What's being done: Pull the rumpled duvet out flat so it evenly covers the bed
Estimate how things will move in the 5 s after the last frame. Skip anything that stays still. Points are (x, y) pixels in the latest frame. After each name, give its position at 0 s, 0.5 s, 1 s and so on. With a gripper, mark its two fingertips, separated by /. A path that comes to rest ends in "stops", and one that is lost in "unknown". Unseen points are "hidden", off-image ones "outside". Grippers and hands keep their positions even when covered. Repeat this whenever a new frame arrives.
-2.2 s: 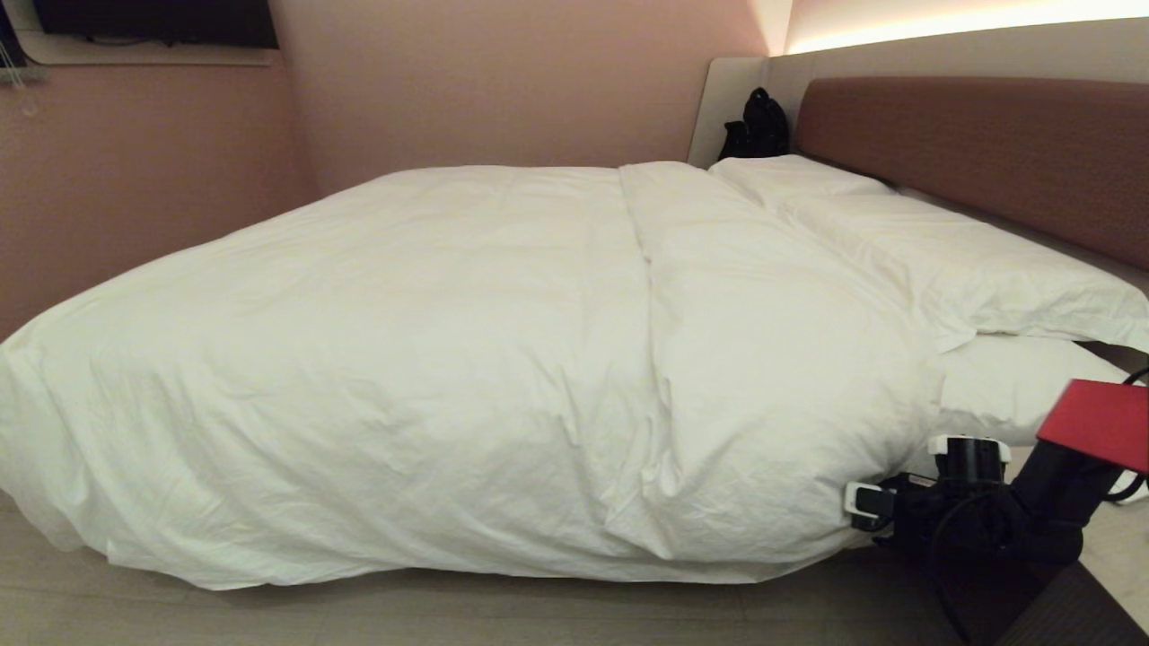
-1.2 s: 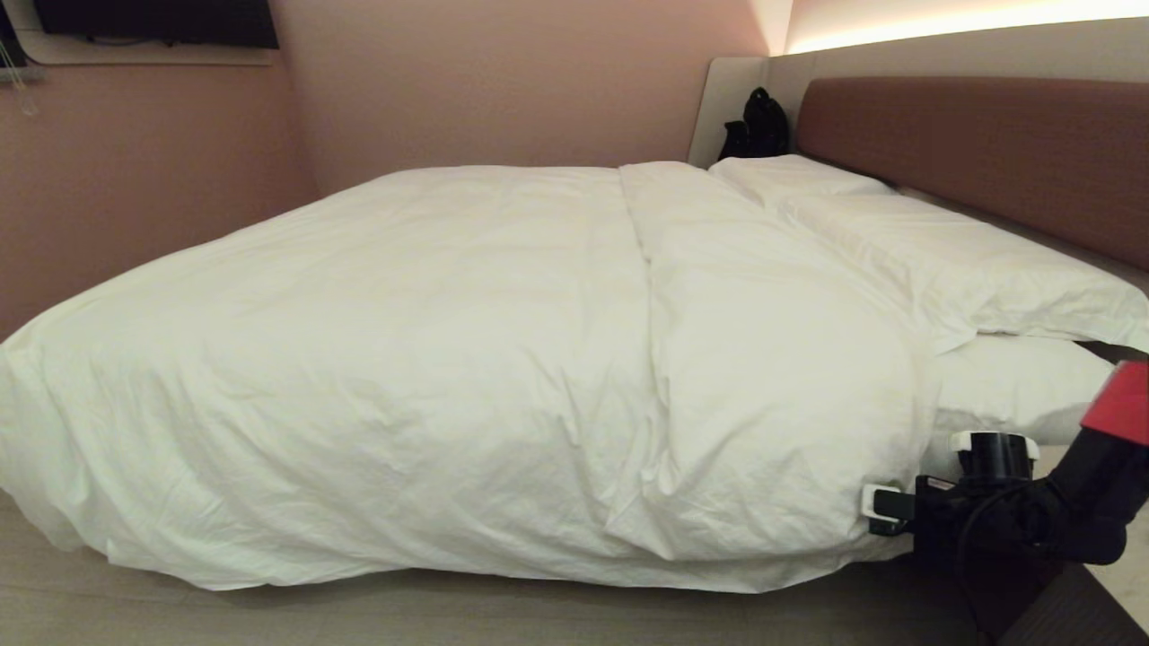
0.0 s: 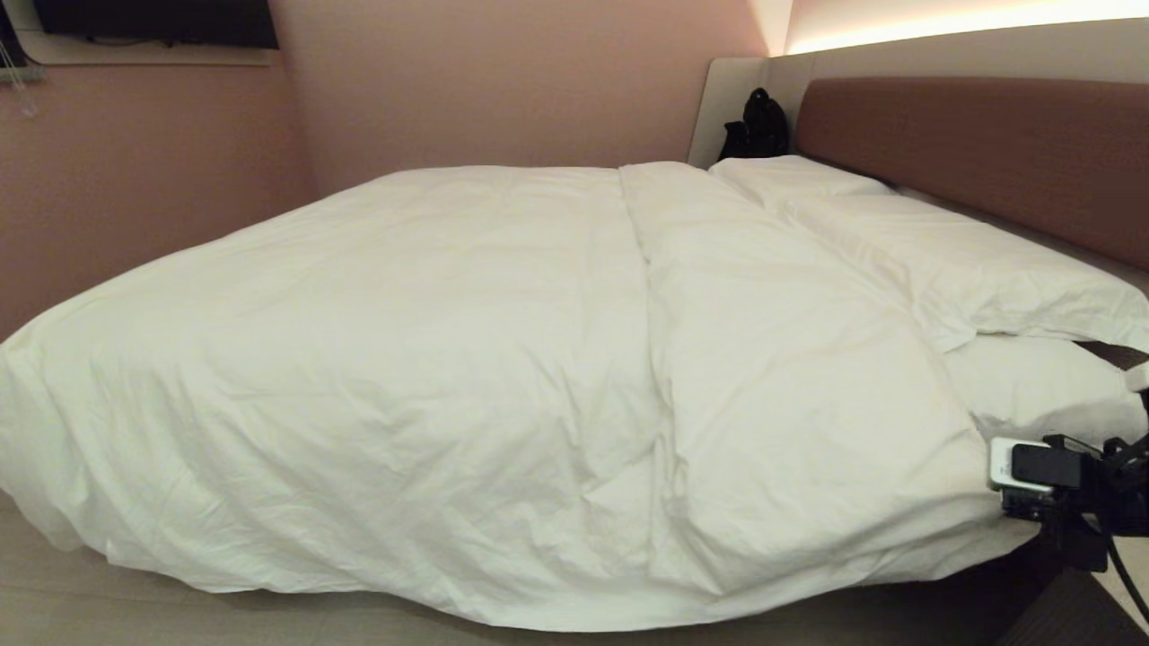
robot's right gripper: (983, 504)/(983, 504) (1018, 568)/(1018, 568) outside outside/(1062, 644) (1041, 589)/(1036, 569) (990, 599)/(977, 538) (936, 594)/(922, 523) (911, 594)/(895, 519) (901, 604)/(885, 529) (898, 590)/(883, 518) (903, 591)/(886, 518)

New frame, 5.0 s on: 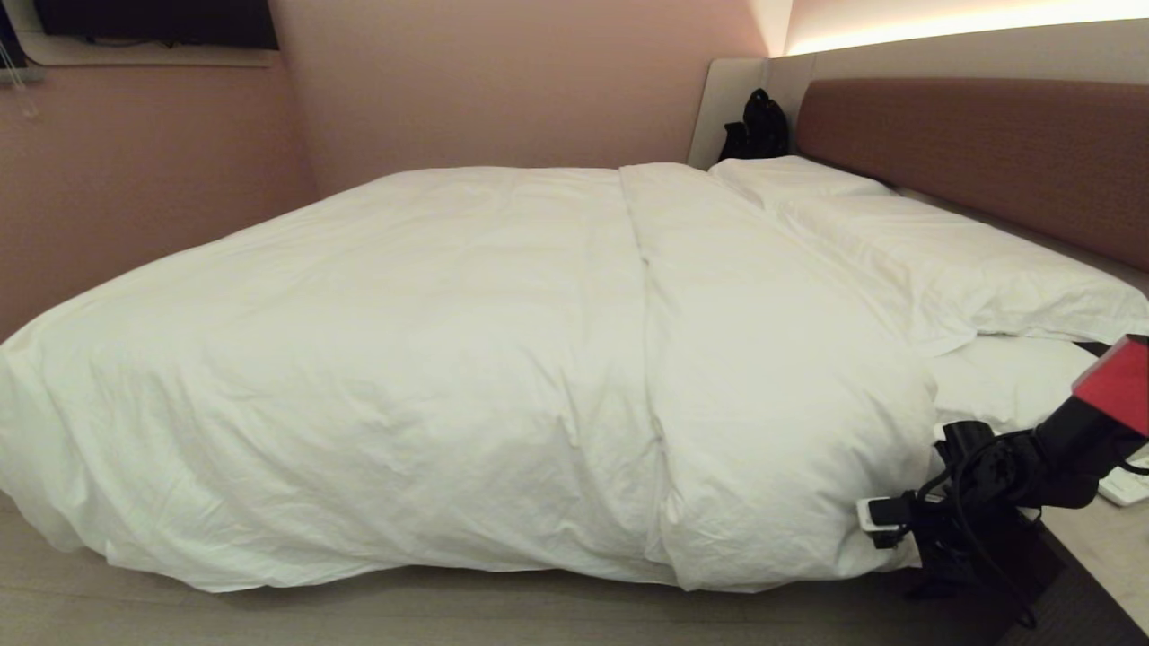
white duvet: (494, 395) (493, 394) (492, 393) (492, 393) (493, 394) (497, 397) (505, 403) (511, 407) (515, 409) (513, 407) (501, 398)
robot's right gripper: (903, 591)/(886, 518) (890, 578)/(879, 507) (879, 560)/(874, 492) (881, 549)/(879, 483) (883, 523)/(883, 513) (900, 520)/(900, 519) (927, 510)/(927, 510) (969, 538)/(969, 537) (994, 553)/(993, 553) (996, 546)/(995, 541) (1006, 575)/(993, 521)

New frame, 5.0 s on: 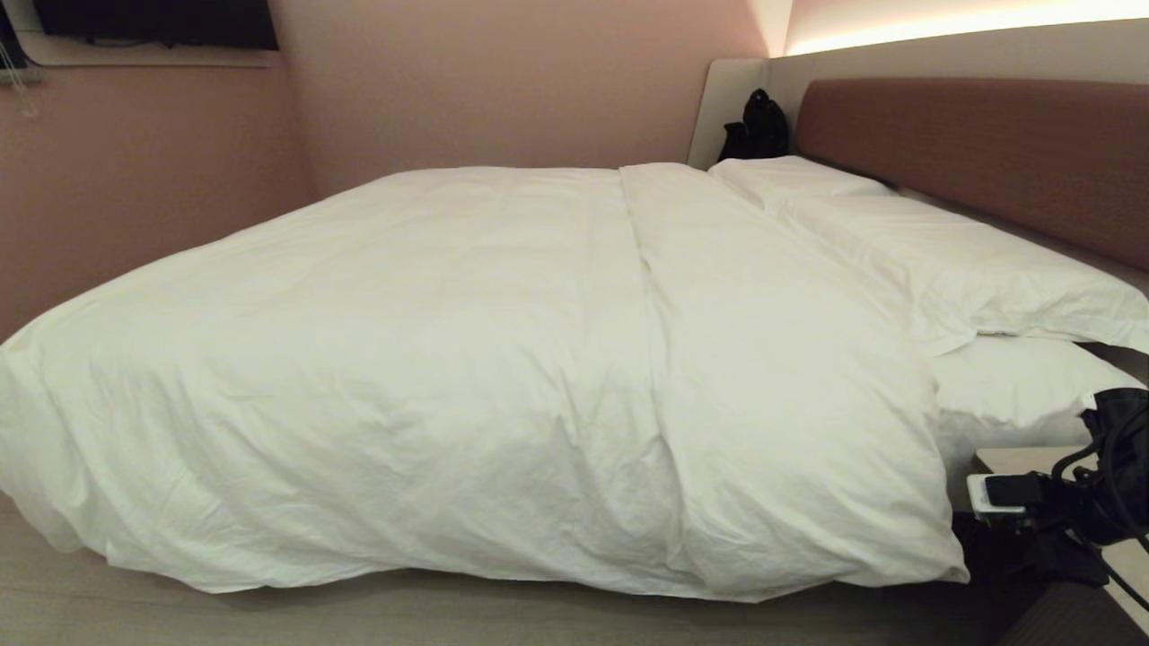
robot's right gripper: (1006, 575)/(993, 521) (954, 535)/(947, 468) (922, 484)/(922, 473) (942, 464)/(942, 464) (924, 479)/(924, 479) (878, 492)/(878, 492) (888, 521)/(888, 521) (895, 523)/(895, 523) (910, 548)/(911, 548) (918, 555)/(918, 555) (902, 496)/(902, 495)

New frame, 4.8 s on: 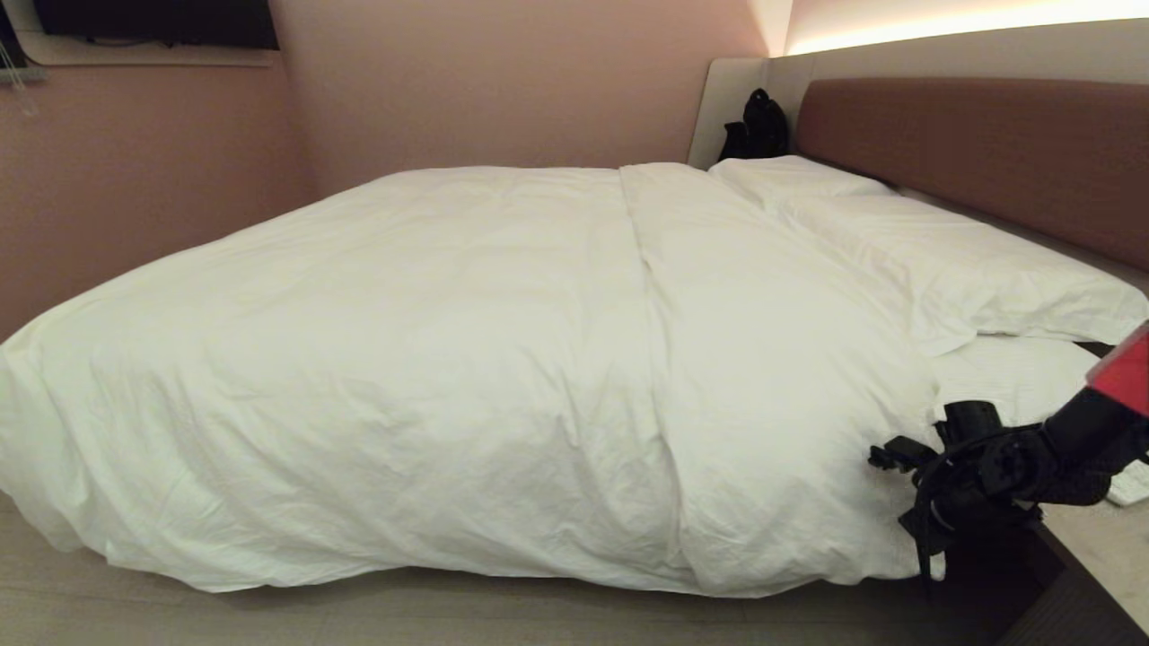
robot's right gripper: (916, 524)/(916, 524) (870, 477)/(870, 477) (829, 483)/(829, 483) (825, 523)/(825, 523) (854, 489)/(855, 489) (1005, 358)/(1005, 358) outside outside stops

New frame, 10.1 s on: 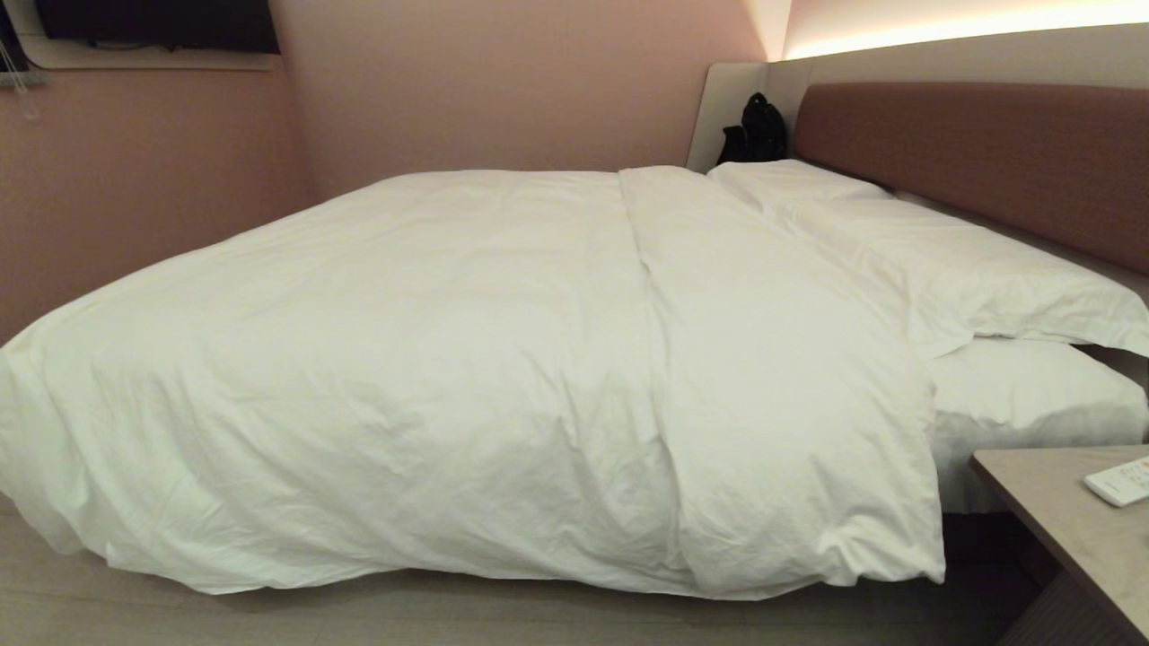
white duvet: (497, 397) (497, 397) (497, 397) (497, 397) (497, 397) (497, 397) (497, 397) (501, 398) (536, 397) (578, 397) (619, 397)

